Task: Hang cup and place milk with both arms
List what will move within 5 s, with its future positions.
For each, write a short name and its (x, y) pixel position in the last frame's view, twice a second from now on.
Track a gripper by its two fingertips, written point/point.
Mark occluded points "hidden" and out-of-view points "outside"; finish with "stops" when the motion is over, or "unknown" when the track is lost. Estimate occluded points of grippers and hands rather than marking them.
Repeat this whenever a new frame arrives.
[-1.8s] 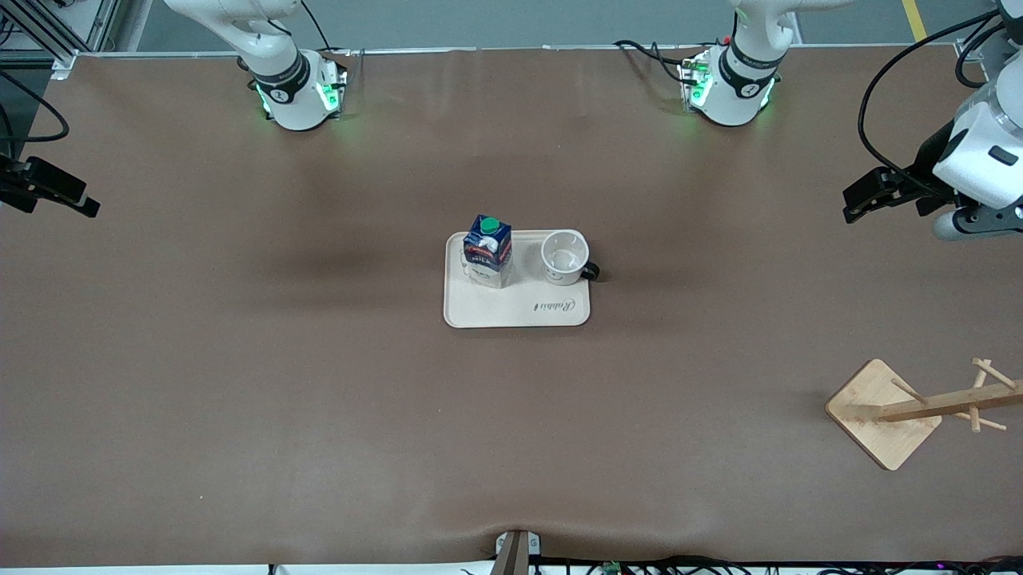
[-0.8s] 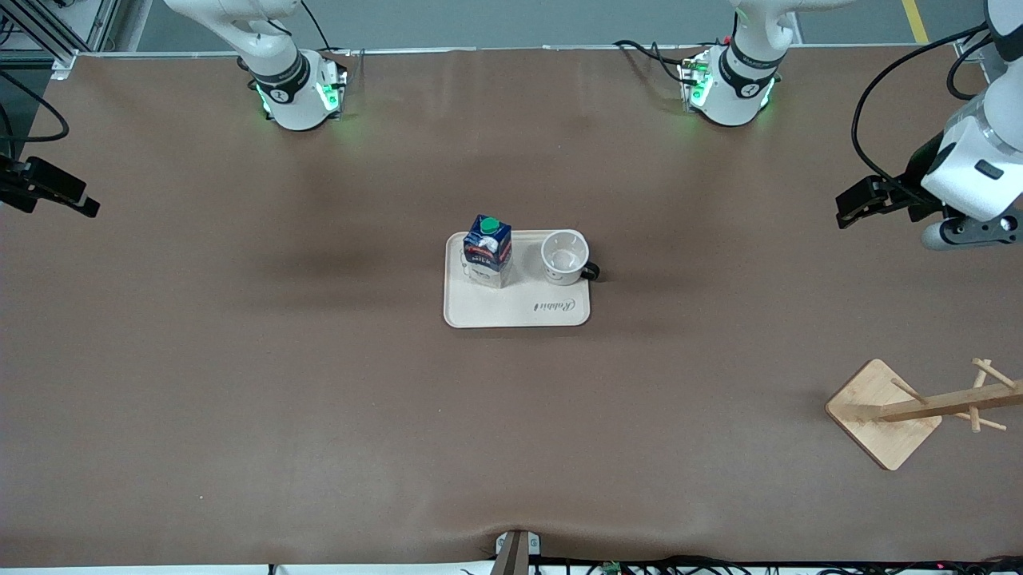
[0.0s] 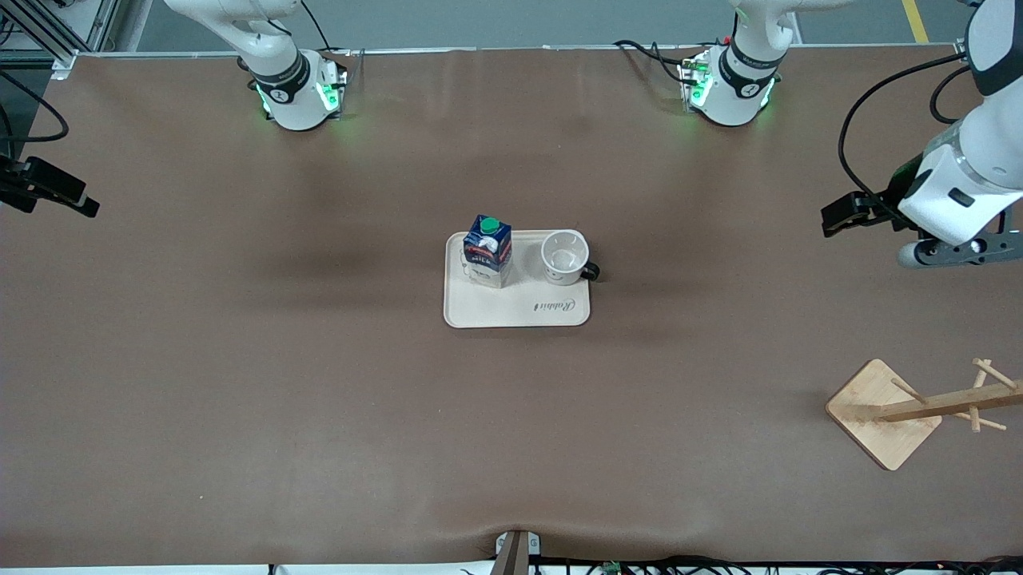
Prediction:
robot's left gripper: (828, 230)/(891, 225) (783, 228)/(839, 218) (750, 236)/(805, 224) (677, 247)/(727, 228) (610, 245)/(651, 221) (586, 250)/(620, 223) (570, 248)/(598, 224) (565, 249)/(589, 226) (562, 250)/(582, 230) (564, 253)/(576, 239) (569, 251)/(571, 250)
robot's right gripper: (36, 207)/(94, 211) (34, 206)/(92, 211) (33, 206)/(91, 211) (33, 206)/(91, 211) (33, 206)/(91, 211) (33, 206)/(91, 211) (33, 206)/(91, 211) (35, 207)/(94, 211) (38, 211)/(97, 215) (63, 226)/(119, 230) (120, 232)/(175, 235)

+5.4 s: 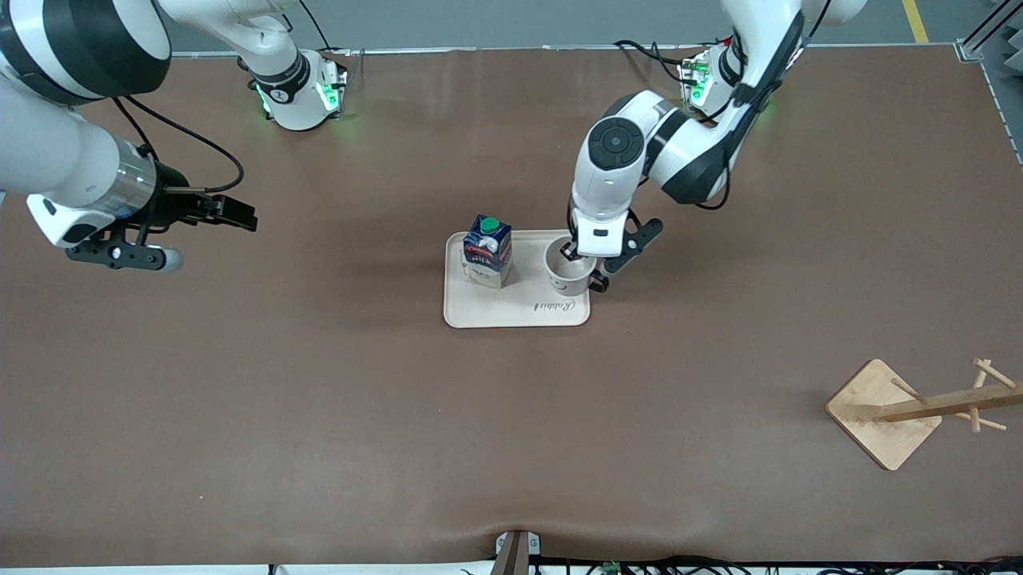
blue and white milk carton: (488, 252) (488, 252) (488, 252) (488, 252) (488, 254) (488, 256) (383, 261) (277, 266) (212, 270) (208, 271) (216, 265)
white smiley cup with black handle: (571, 267) (635, 270) (699, 273) (762, 276) (833, 273) (900, 272) (925, 291) (951, 310) (966, 324) (964, 348) (957, 396)
robot's left gripper: (584, 251)/(586, 249) (645, 261)/(647, 259) (716, 263)/(719, 261) (787, 268)/(791, 267) (865, 264)/(869, 264) (931, 273)/(935, 274) (978, 306)/(982, 308) (1000, 325)/(1005, 326) (999, 326)/(1003, 327) (995, 335)/(1001, 336) (984, 334)/outside
robot's right gripper: (197, 219)/(251, 224) (209, 219)/(262, 229) (276, 218)/(326, 232) (421, 209)/(462, 234) (467, 222)/(504, 246) (475, 232)/(497, 250) (397, 234)/(418, 251) (246, 245)/(272, 258) (163, 256)/(187, 265) (173, 257)/(194, 263) (169, 248)/(202, 257)

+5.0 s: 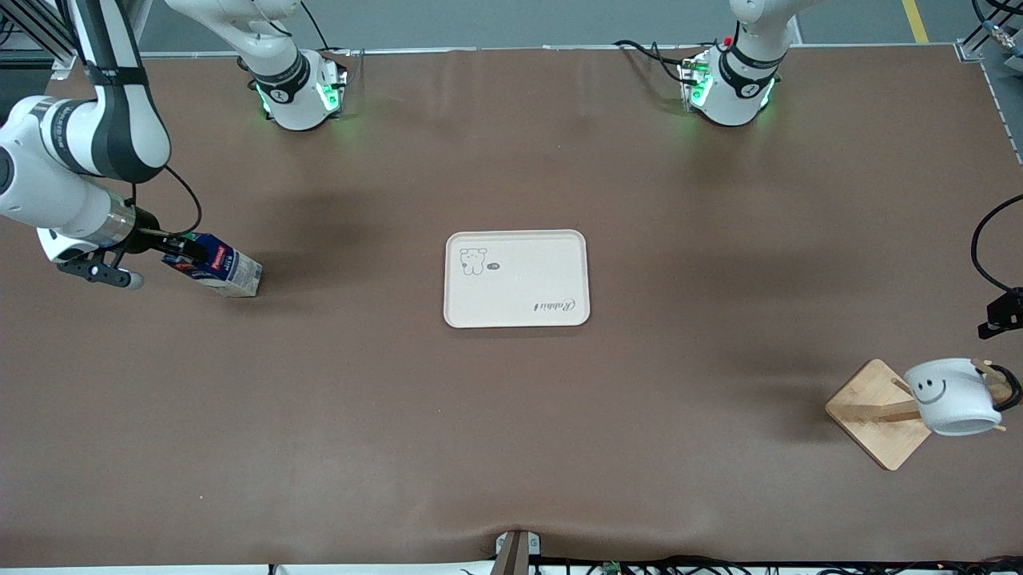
white smiley cup with black handle: (957, 396) (960, 368) (955, 380) (957, 376) (959, 370) (955, 379) (956, 376) (958, 369) (958, 373) stops
robot's left gripper: (984, 334)/outside (975, 331)/outside (952, 315)/(1017, 333) (904, 282)/(968, 297) (866, 250)/(932, 263) (853, 234)/(923, 243) (857, 225)/(928, 233) (834, 205)/(904, 212) (830, 197)/(899, 204) (836, 198)/(905, 204) (844, 199)/(914, 204)
robot's right gripper: (169, 248)/(202, 257) (91, 234)/(142, 246) (52, 252)/(110, 259) (29, 243)/(87, 243) (9, 216)/(71, 217) outside/(60, 186) (12, 176)/(74, 183) (1, 175)/(65, 182) (2, 175)/(67, 182) (9, 174)/(74, 180) (11, 174)/(75, 181)

